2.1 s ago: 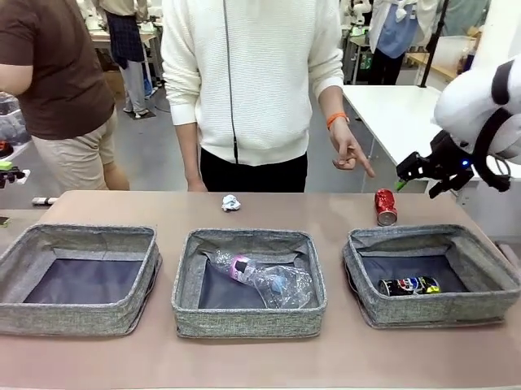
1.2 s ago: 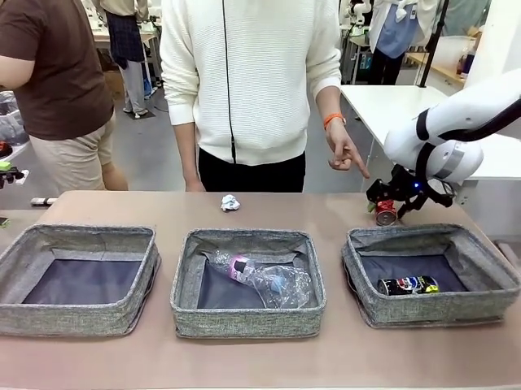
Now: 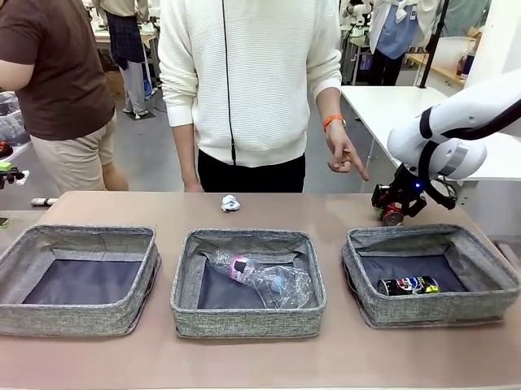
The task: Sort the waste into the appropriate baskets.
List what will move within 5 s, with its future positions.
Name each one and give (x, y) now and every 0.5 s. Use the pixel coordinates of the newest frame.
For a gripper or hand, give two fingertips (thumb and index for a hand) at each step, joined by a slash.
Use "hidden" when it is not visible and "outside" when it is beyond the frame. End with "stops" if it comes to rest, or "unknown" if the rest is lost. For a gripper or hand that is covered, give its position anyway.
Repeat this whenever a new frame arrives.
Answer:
crushed red can: (390, 207) (395, 202) (403, 193) (444, 177) (440, 187) (416, 160) (325, 107) (277, 66) (266, 48) (268, 21) (267, 24)
hand on the left: (203, 199)/(197, 212) (202, 199)/(196, 212) (201, 200)/(195, 213) (196, 201)/(190, 214) (182, 199)/(176, 212) (179, 198)/(173, 211) (178, 198)/(172, 211) (180, 198)/(174, 211) (186, 199)/(181, 212) (202, 198)/(196, 211) (202, 198)/(196, 211)
hand on the right: (336, 164)/(367, 180) (335, 164)/(366, 180) (332, 165)/(363, 180) (293, 193)/(302, 200) (281, 196)/(287, 207) (276, 197)/(283, 209) (272, 196)/(278, 208) (274, 196)/(281, 208) (283, 197)/(290, 209) (292, 198)/(299, 210) (293, 199)/(300, 211)
robot's right gripper: (386, 219)/(384, 218) (390, 222)/(381, 219) (400, 208)/(392, 205) (441, 194)/(430, 192) (438, 208)/(428, 205) (419, 185)/(405, 185) (332, 135)/(316, 134) (279, 97)/(261, 95) (271, 81)/(252, 78) (273, 59)/(254, 56) (273, 61)/(254, 58)

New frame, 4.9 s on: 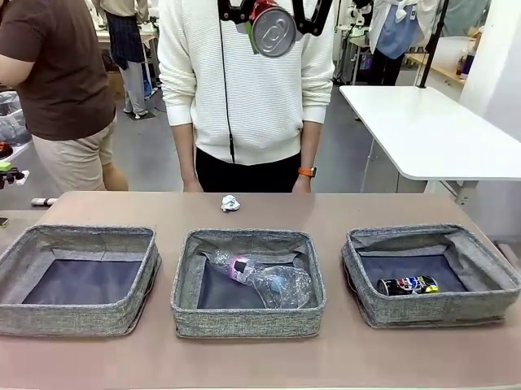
crushed red can: (267, 24) (267, 24) (267, 24) (267, 24) (267, 24) (269, 26) (292, 47) (396, 145) (426, 221) (415, 246) (410, 267)
hand on the right: (293, 199)/(300, 211) (293, 199)/(300, 211) (295, 198)/(300, 210) (298, 188)/(311, 196) (334, 172)/(366, 188) (340, 173)/(374, 191) (344, 175)/(381, 194) (342, 176)/(379, 195) stops
robot's right gripper: (273, 61)/(254, 58) (273, 60)/(254, 57) (273, 60)/(254, 57) (273, 60)/(254, 57) (273, 60)/(254, 57) (273, 60)/(254, 57) (289, 71)/(271, 68) (411, 168)/(396, 166) (427, 255)/(413, 249) (414, 271)/(399, 263) (422, 270)/(392, 255)

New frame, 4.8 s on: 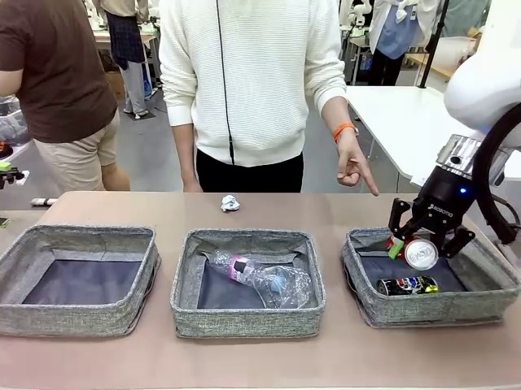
crushed red can: (413, 249) (406, 286) (403, 289) stops
black Pepsi can: (408, 287) (406, 284) (404, 280) (403, 277) stops
hand on the left: (202, 198)/(196, 211) (201, 198)/(195, 211) (200, 199)/(194, 212) (196, 199)/(191, 212) (187, 200)/(182, 213) (185, 199)/(179, 212) (186, 199)/(181, 212) (201, 184)/(198, 200) (215, 169)/(215, 188) (223, 160)/(225, 180) (223, 159)/(225, 179)
hand on the right: (340, 176)/(377, 195) (338, 176)/(372, 194) (328, 174)/(349, 187) (314, 177)/(322, 187) (285, 195)/(292, 206) (283, 197)/(289, 209) (285, 197)/(291, 209) (290, 198)/(296, 210) (295, 198)/(300, 211) stops
robot's right gripper: (433, 271)/(387, 249) (430, 270)/(387, 249) (428, 267)/(383, 244) (398, 221)/(365, 181) (394, 181)/(382, 125) (408, 203)/(402, 152) (405, 205)/(398, 154) stops

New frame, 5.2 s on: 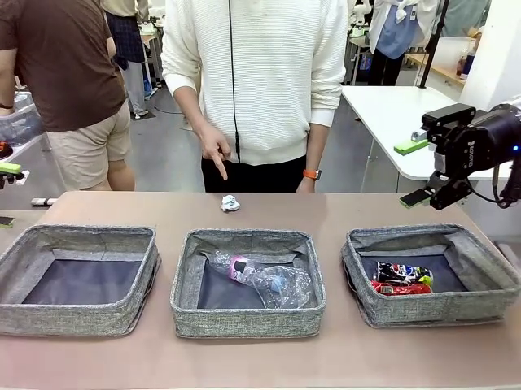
crumpled white paper: (230, 203) (230, 203) (230, 203) (230, 203) (230, 203) (230, 203) (230, 203) (230, 203) (232, 204) (232, 203) (234, 191)
robot's left gripper: (22, 173)/(15, 220) (159, 154)/(129, 175) (200, 164)/(168, 177) (205, 177)/(173, 186) (231, 182)/(200, 188) (245, 191)/(216, 196) (246, 199)/(217, 201) (237, 202)/(228, 202) (235, 202)/(231, 202) (234, 201)/(232, 201) (240, 199)/(238, 199)

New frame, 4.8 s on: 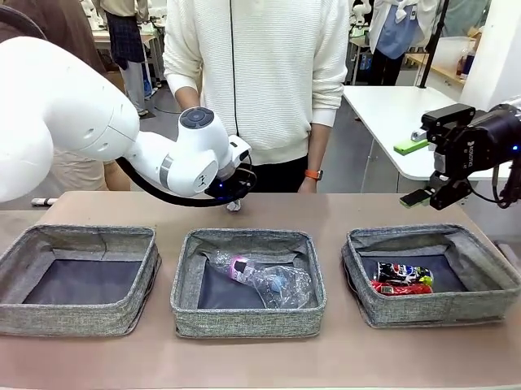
crumpled white paper: (234, 203) (234, 172) (235, 140) (233, 141) (248, 71) (258, 49) (262, 46) stops
hand on the left: (224, 158)/(227, 178) (221, 174)/(220, 191) (219, 190)/(213, 204) (207, 195)/(201, 208) (198, 198)/(192, 211) (194, 199)/(188, 212) (193, 199)/(187, 212) (194, 199)/(188, 212) (190, 176)/(184, 187) (170, 166)/(151, 177) (149, 178)/(110, 193)
hand on the right: (299, 199)/(304, 211) (305, 200)/(310, 212) (312, 201)/(317, 213) (298, 197)/(305, 210) (291, 197)/(298, 209) (286, 197)/(293, 209) (285, 197)/(291, 209) (289, 195)/(295, 207) (293, 196)/(299, 208) (298, 197)/(304, 209) (305, 198)/(310, 210)
robot's left gripper: (235, 201)/(233, 201) (247, 177)/(244, 177) (236, 129)/(233, 129) (238, 145)/(235, 145) (257, 69)/(252, 69) (269, 49)/(265, 49) stops

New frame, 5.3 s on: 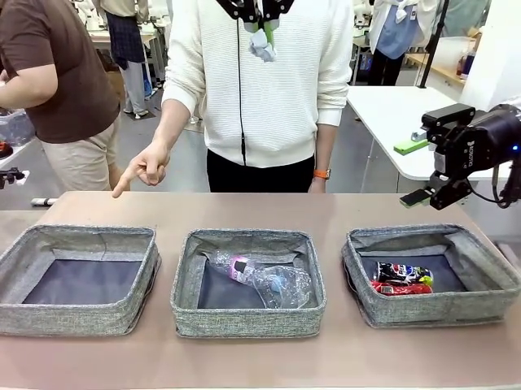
crumpled white paper: (262, 46) (199, 87) (90, 174) (48, 210) (52, 220) (58, 253) (66, 295) (71, 294) stops
hand on the left: (153, 181)/(115, 196) (160, 180)/(120, 194) (160, 179)/(120, 192) (161, 178)/(121, 191) (161, 178)/(122, 191) (161, 179)/(122, 192) (161, 179)/(122, 193) (171, 179)/(141, 191) (203, 185)/(198, 192) (197, 198)/(192, 211) (195, 198)/(189, 211)
hand on the right: (309, 199)/(313, 211) (309, 200)/(314, 212) (310, 199)/(315, 211) (312, 199)/(317, 211) (312, 199)/(317, 211) (313, 200)/(318, 212) (313, 201)/(318, 213) (309, 200)/(314, 213) (294, 199)/(300, 211) (290, 197)/(296, 209) (290, 197)/(296, 209)
robot's left gripper: (270, 49)/(266, 50) (210, 84)/(206, 84) (98, 170)/(95, 169) (54, 207)/(51, 207) (61, 221)/(57, 220) (74, 218)/(34, 215) (77, 218)/(34, 215) (92, 211)/(45, 215) (127, 99)/(102, 135) (123, 168)/(95, 201) (125, 141)/(102, 179)

